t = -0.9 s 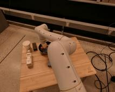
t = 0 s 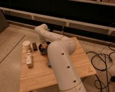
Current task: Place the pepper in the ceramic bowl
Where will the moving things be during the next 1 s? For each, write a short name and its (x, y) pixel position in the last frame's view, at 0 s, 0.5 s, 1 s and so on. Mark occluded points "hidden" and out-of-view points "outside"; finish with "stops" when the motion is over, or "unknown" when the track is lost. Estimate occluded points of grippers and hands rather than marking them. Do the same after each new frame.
small red pepper: (43, 48) (43, 48) (45, 51)

